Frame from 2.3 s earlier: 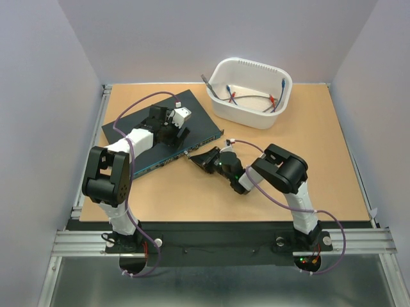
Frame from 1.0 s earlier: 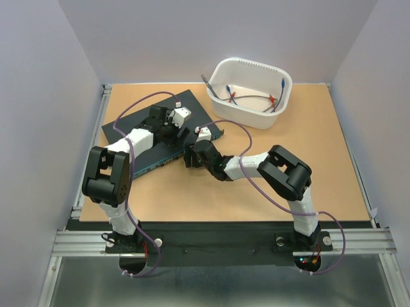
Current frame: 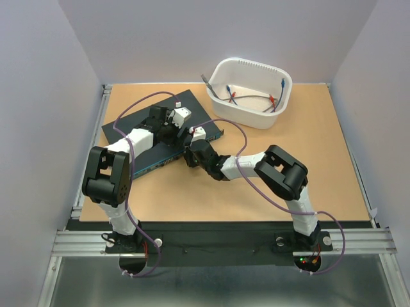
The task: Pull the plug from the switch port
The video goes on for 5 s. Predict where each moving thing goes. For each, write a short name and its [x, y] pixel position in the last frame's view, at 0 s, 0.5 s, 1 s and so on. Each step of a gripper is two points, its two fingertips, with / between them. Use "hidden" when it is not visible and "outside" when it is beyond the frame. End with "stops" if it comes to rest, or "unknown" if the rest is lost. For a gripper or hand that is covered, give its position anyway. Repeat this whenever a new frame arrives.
small silver plug module: hidden [197, 143] [221, 117] [249, 93] [247, 103] stops
robot's right gripper: [186, 155]/[188, 155] [195, 161]/[197, 160] [228, 105]/[231, 105] [249, 96]/[251, 96] [246, 85]/[262, 87] [210, 145]/[220, 149] [191, 148]/[198, 148] [195, 149]/[200, 147] [192, 147]/[197, 145] stops

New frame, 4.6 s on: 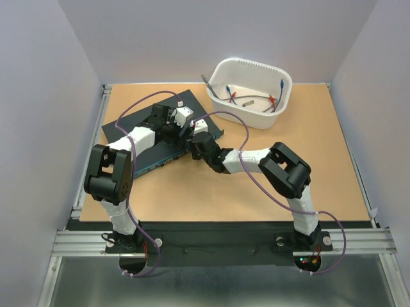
dark network switch: [161, 132] [161, 132] [161, 132] [163, 134] [167, 136] stops
small silver plug module: hidden hidden hidden [194, 149] [199, 153] [201, 153] hidden hidden [201, 154] stops
robot's left gripper: [171, 133]/[185, 144] [172, 133]/[185, 144] [172, 133]/[185, 144] [172, 133]/[185, 144] [177, 134]/[189, 146] [188, 144]/[195, 161] [188, 143]/[195, 157] stops
robot's right gripper: [192, 148]/[196, 146] [192, 147]/[197, 146] [192, 147]/[196, 146] [194, 148]/[195, 148] [200, 154]/[201, 153] [202, 155]/[203, 155] [200, 153]/[207, 154] [200, 154]/[204, 157] [201, 157]/[204, 160] [203, 155]/[205, 157] [203, 153]/[205, 156]

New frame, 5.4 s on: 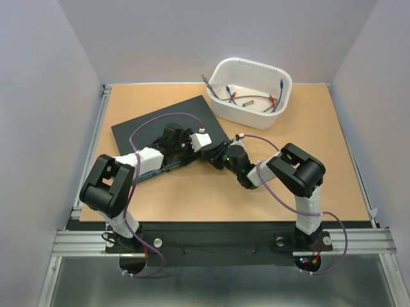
robot's right gripper: [201, 153]/[203, 155] [202, 153]/[203, 155] [203, 155]/[204, 157] [202, 153]/[203, 155] [201, 153]/[203, 155] [206, 158]/[211, 157] [200, 154]/[205, 152] stops

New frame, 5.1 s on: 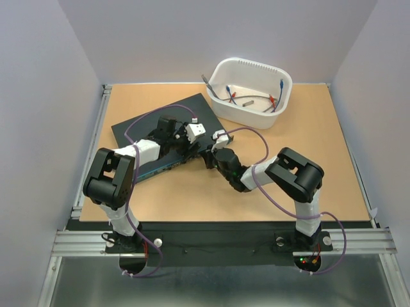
robot's right gripper: [203, 154]/[203, 154] [208, 162]/[208, 162] [204, 168]/[212, 166] [205, 159]/[210, 162] [201, 156]/[209, 156] [201, 154]/[209, 153] [201, 155]/[209, 153] [204, 158]/[211, 155] [202, 156]/[209, 154] [204, 155]/[208, 153] [206, 156]/[206, 156]

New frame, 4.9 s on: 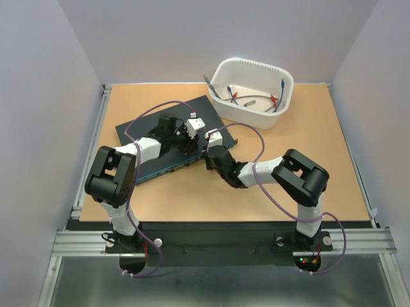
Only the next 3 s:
small silver plug module: [206, 155] [214, 152] [223, 147] [254, 80] hidden hidden hidden
robot's left gripper: [194, 142]/[197, 147] [192, 140]/[197, 148] [186, 141]/[191, 149] [161, 131]/[169, 137] [155, 130]/[163, 136] [150, 129]/[159, 135] [124, 141]/[136, 145]
robot's right gripper: [206, 155]/[206, 155] [210, 162]/[211, 162] [226, 158]/[227, 158] [255, 89]/[256, 89] [243, 94]/[257, 94] [259, 85]/[279, 86] [286, 139]/[304, 148]

